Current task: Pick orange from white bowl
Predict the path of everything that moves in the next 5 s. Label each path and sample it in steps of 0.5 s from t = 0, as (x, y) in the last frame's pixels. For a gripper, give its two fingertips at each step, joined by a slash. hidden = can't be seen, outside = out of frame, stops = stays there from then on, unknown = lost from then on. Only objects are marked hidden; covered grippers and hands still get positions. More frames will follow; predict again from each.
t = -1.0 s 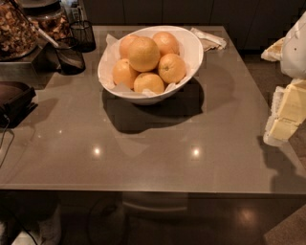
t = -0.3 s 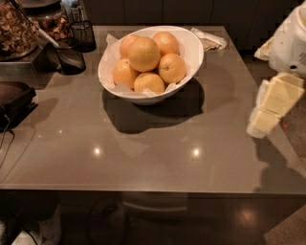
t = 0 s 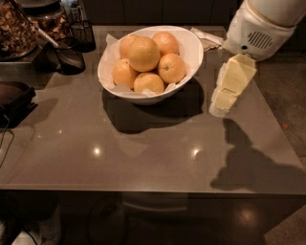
robot gripper: (217, 113)/(221, 47) (212, 109)/(218, 44) (194, 96)/(203, 35) (183, 87)/(191, 28) (174, 81)/(185, 26) (162, 73)/(175, 22) (151, 64)/(164, 17) (150, 62)/(163, 17) (150, 62)/(163, 18) (146, 62)/(158, 19) (141, 65)/(153, 23)

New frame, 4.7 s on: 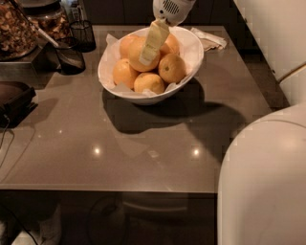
orange: (144, 54) (144, 54) (144, 54) (144, 54) (144, 54) (144, 54) (144, 54) (140, 46) (138, 43) stops
robot gripper: (144, 63)/(156, 20) (140, 66)/(152, 24) (135, 69)/(147, 28) (136, 70)/(146, 32) (138, 68)/(147, 37) (139, 67)/(147, 40) (140, 67)/(148, 40) (136, 61)/(145, 32) (135, 59)/(144, 29) (135, 60)/(144, 28) (133, 62)/(143, 27)

